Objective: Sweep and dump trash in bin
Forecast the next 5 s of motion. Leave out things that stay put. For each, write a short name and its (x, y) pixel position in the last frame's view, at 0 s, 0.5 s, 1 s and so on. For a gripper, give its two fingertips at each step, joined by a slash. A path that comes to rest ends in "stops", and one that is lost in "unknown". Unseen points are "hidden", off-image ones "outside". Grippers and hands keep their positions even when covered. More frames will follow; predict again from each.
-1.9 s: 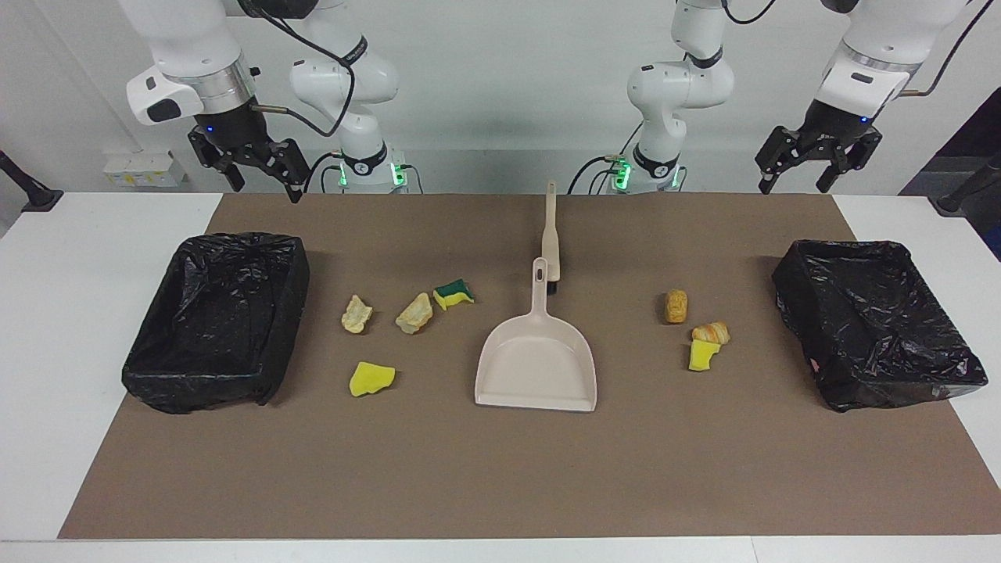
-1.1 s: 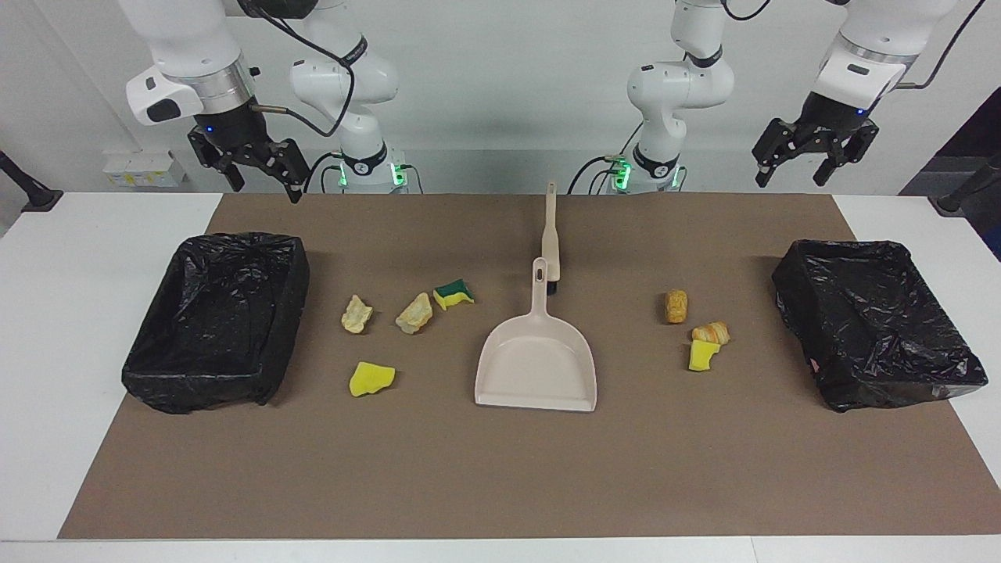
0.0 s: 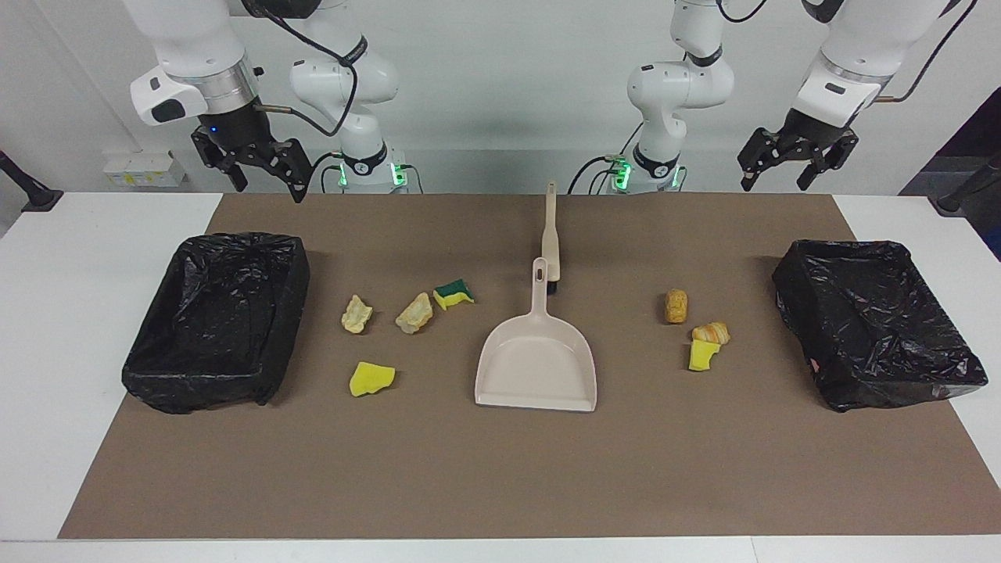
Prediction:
beige dustpan: (536, 353) (536, 353) (536, 353) (536, 353) (536, 353) (536, 354) (532, 357) (535, 368) (544, 373) (544, 358) (539, 343)
beige hand brush: (551, 241) (551, 241) (551, 241) (551, 241) hidden hidden hidden (572, 242) (617, 251) (721, 272) (772, 303)
robot's left gripper: (749, 187)/(801, 185) (677, 200)/(726, 203) (615, 183)/(658, 187) (559, 190)/(598, 192) (539, 205)/(576, 207) (533, 208)/(566, 209) (545, 210)/(555, 211) (555, 207)/(565, 207) (599, 205)/(609, 205) (693, 228)/(704, 227) (753, 270)/(764, 268)
robot's right gripper: (244, 189)/(298, 199) (326, 237)/(379, 244) (447, 284)/(494, 293) (508, 293)/(553, 302) (522, 300)/(563, 308) (527, 302)/(552, 307) (530, 306)/(543, 308) (517, 315)/(531, 315) (499, 330)/(511, 324) (489, 331)/(498, 321) (488, 329)/(491, 317)

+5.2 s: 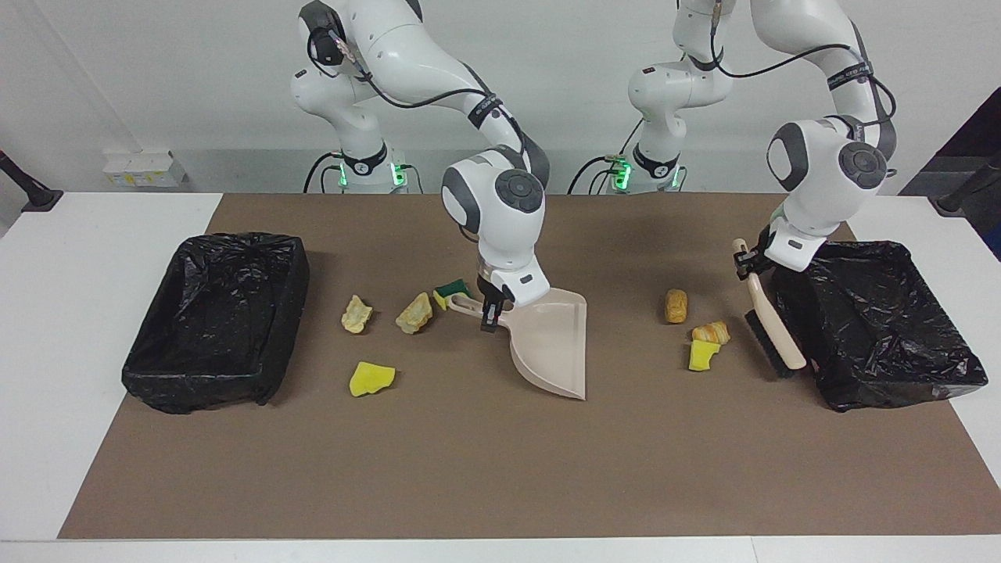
beige dustpan: (538, 338) (538, 336) (538, 336) (538, 335) (535, 326) (541, 310) stops
beige hand brush: (771, 317) (725, 316) (654, 315) (605, 307) (585, 296) (653, 272) (690, 269) (683, 278) (634, 283) (585, 279) (576, 274)
orange-brown bread roll: (676, 306) (676, 306) (666, 304) (662, 305) (662, 305) (662, 305) (661, 305) (658, 305) (610, 312) (566, 315) (559, 316)
tan pastry piece: (710, 333) (704, 335) (632, 347) (595, 344) (584, 342) (591, 315) (593, 305) (590, 303) (577, 298) (555, 290) (549, 285)
small yellow sponge piece: (702, 355) (699, 358) (646, 371) (598, 372) (576, 365) (599, 338) (600, 327) (597, 325) (580, 329) (553, 331) (549, 332)
robot's left gripper: (743, 277)/(754, 274) (700, 278)/(710, 276) (633, 279)/(643, 278) (589, 270)/(600, 270) (575, 254)/(585, 255) (633, 228)/(643, 226) (668, 230)/(678, 228) (660, 242)/(669, 240) (599, 247)/(609, 247) (567, 241)/(577, 242) (566, 235)/(576, 236)
robot's right gripper: (488, 328)/(491, 316) (488, 329)/(492, 310) (488, 330)/(492, 307) (483, 332)/(485, 296) (481, 318)/(481, 303) (487, 318)/(485, 305) (490, 312)/(487, 299) stops

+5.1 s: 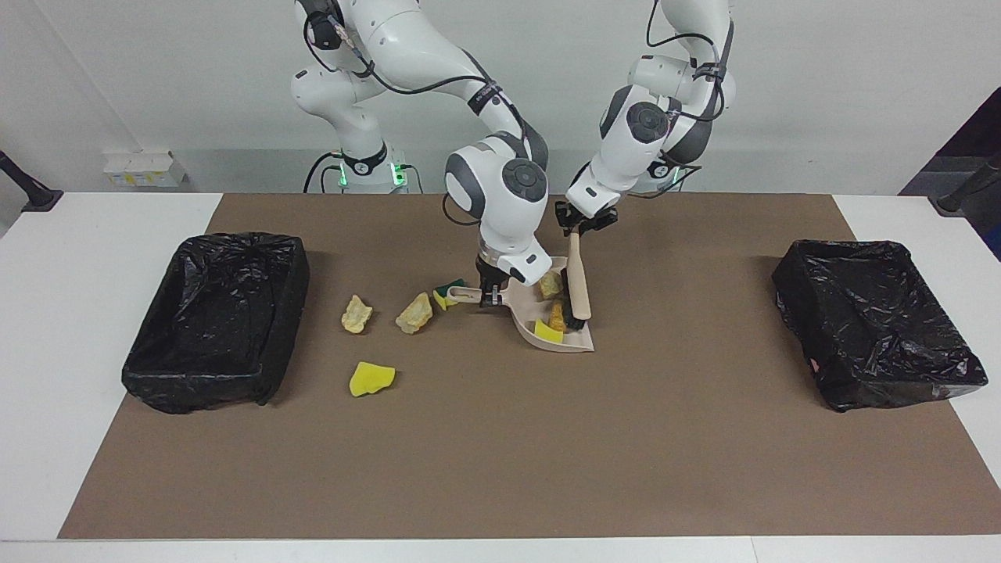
beige dustpan: (538, 303) (538, 303) (529, 303) (484, 278) (371, 247) (239, 239) (181, 244) (158, 252) (161, 262) (156, 262) (149, 246)
beige hand brush: (576, 274) (573, 271) (600, 263) (613, 258) (585, 252) (573, 251) stops
orange-brown bread roll: (558, 316) (552, 313) (546, 313) (502, 287) (390, 254) (247, 247) (199, 255) (193, 269) (214, 288) (226, 303) (228, 303)
tan pastry piece: (549, 285) (538, 286) (533, 282) (490, 256) (384, 225) (254, 218) (213, 225) (226, 248) (272, 281) stops
small yellow sponge piece: (549, 332) (547, 332) (537, 333) (490, 309) (373, 279) (221, 268) (161, 271) (145, 280) (176, 294) (207, 311) (206, 328)
robot's left gripper: (566, 235)/(576, 236) (562, 231)/(573, 232) (588, 220)/(599, 221) (601, 216)/(612, 216) (569, 214)/(580, 213) (558, 214)/(569, 214) (552, 217)/(576, 216) (571, 228)/(607, 224) (638, 231)/(679, 226) (698, 218)/(743, 217) (716, 236)/(766, 237)
robot's right gripper: (484, 307)/(483, 294) (484, 307)/(483, 294) (474, 307)/(474, 293) (420, 280)/(421, 267) (302, 248)/(305, 235) (150, 228)/(159, 215) (78, 212)/(90, 200) (70, 213)/(83, 202) (84, 223)/(95, 211) (80, 221)/(87, 207) (73, 194)/(81, 180)

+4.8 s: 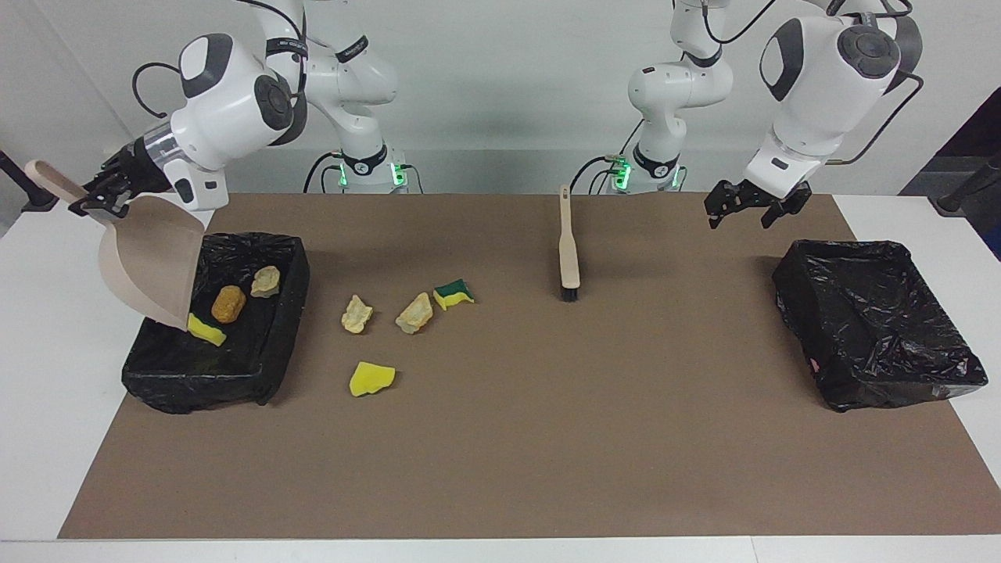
beige dustpan: (145, 253) (153, 236) (246, 263) (359, 324) (434, 378) (499, 401) (554, 398) (579, 393) stops
robot's left gripper: (716, 226)/(764, 225) (717, 238)/(768, 239) (747, 225)/(798, 223) (760, 212)/(812, 209) (762, 209)/(814, 206) (763, 208)/(815, 205) (764, 208)/(816, 205) (764, 208)/(816, 205) (764, 208)/(816, 205) (763, 209)/(815, 205) (756, 220)/(807, 216)
robot's right gripper: (75, 209)/(82, 195) (77, 182)/(87, 169) (165, 211)/(178, 201) (303, 257)/(318, 251) (399, 307)/(417, 305) (490, 332)/(506, 333) (552, 333)/(567, 334) (571, 329)/(586, 330) (574, 330)/(591, 331) (565, 306)/(606, 306) (564, 235)/(602, 237)

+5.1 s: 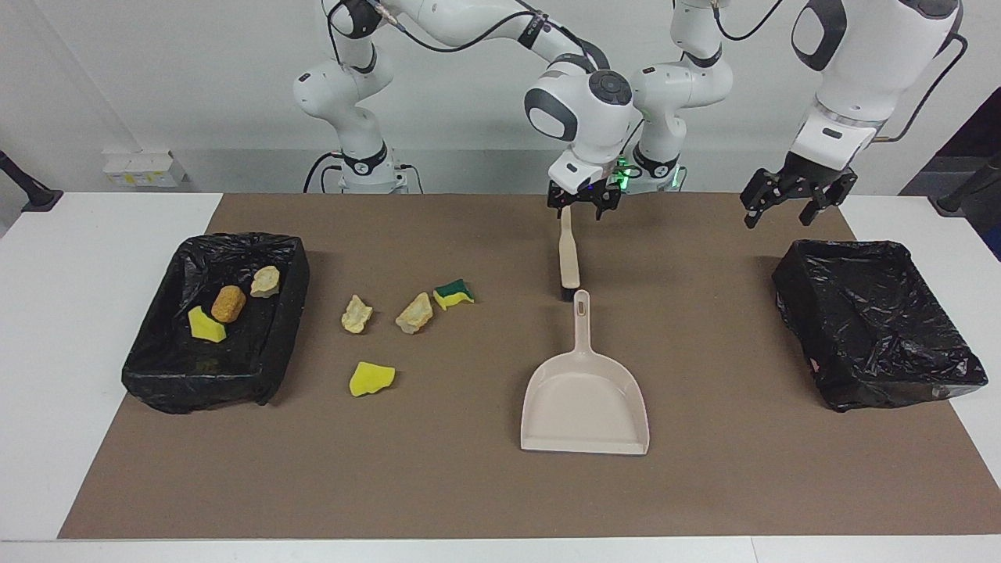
beige dustpan: (585, 394) (585, 394) (585, 394) (585, 394) (585, 394) (591, 395) (604, 398) (620, 353) (606, 309) (580, 300) (577, 302)
beige hand brush: (569, 249) (569, 249) (569, 249) (568, 249) (558, 250) (509, 245) (413, 234) (360, 255) (375, 269) (435, 276) (479, 274)
green and yellow sponge: (454, 294) (454, 294) (454, 294) (454, 294) (454, 294) (454, 294) (454, 294) (454, 294) (454, 294) (466, 293) (505, 288)
small beige chunk: (357, 314) (357, 314) (357, 314) (357, 314) (357, 314) (357, 314) (357, 314) (357, 314) (371, 321) (408, 335) (422, 336)
large beige chunk: (415, 314) (415, 314) (415, 314) (415, 314) (415, 314) (415, 314) (415, 314) (415, 314) (420, 315) (445, 319) (482, 326)
robot's left gripper: (753, 224)/(804, 221) (711, 254)/(762, 253) (633, 296)/(682, 298) (568, 325)/(612, 325) (564, 324)/(606, 326) (578, 330)/(593, 330) (613, 331)/(628, 334) (679, 288)/(691, 299) (663, 272)/(669, 284) (638, 270)/(644, 281) (631, 271)/(638, 282)
robot's right gripper: (561, 219)/(597, 221) (545, 199)/(577, 200) (555, 204)/(581, 204) (563, 208)/(573, 209) (560, 213)/(570, 214) (522, 199)/(533, 202) (441, 191)/(449, 196) (381, 210)/(390, 216) (395, 225)/(405, 229) (459, 232)/(469, 235) (485, 227)/(496, 229)

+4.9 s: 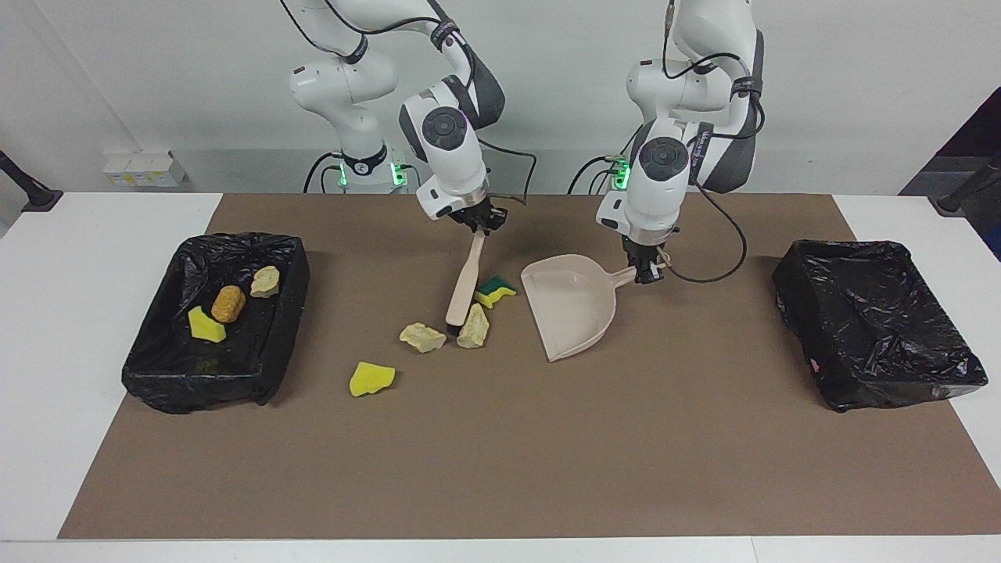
beige hand brush: (466, 278) (511, 263) (541, 256) (541, 263) (527, 284) (465, 319) (370, 352) (325, 356) (389, 335) (494, 310) (554, 296)
green and yellow sponge: (496, 291) (527, 280) (555, 272) (560, 278) (552, 295) (549, 301) (549, 302) (549, 304) (552, 306) (576, 305) (590, 305)
small beige chunk: (422, 336) (422, 336) (422, 336) (422, 336) (422, 336) (422, 336) (422, 336) (422, 336) (430, 332) (476, 309) (502, 296)
large beige chunk: (472, 327) (506, 325) (507, 321) (507, 321) (507, 321) (507, 321) (507, 321) (507, 321) (513, 318) (549, 303) (569, 294)
yellow sponge wedge: (371, 378) (371, 378) (371, 378) (371, 378) (371, 378) (371, 378) (371, 378) (377, 376) (422, 364) (530, 344) (591, 333)
robot's right gripper: (477, 231)/(487, 233) (512, 217)/(522, 218) (545, 203)/(555, 202) (541, 206)/(552, 205) (525, 226)/(537, 225) (461, 267)/(473, 266) (355, 297)/(368, 296) (309, 299)/(322, 299) (380, 281)/(391, 280) (500, 268)/(511, 266) (526, 241)/(537, 239)

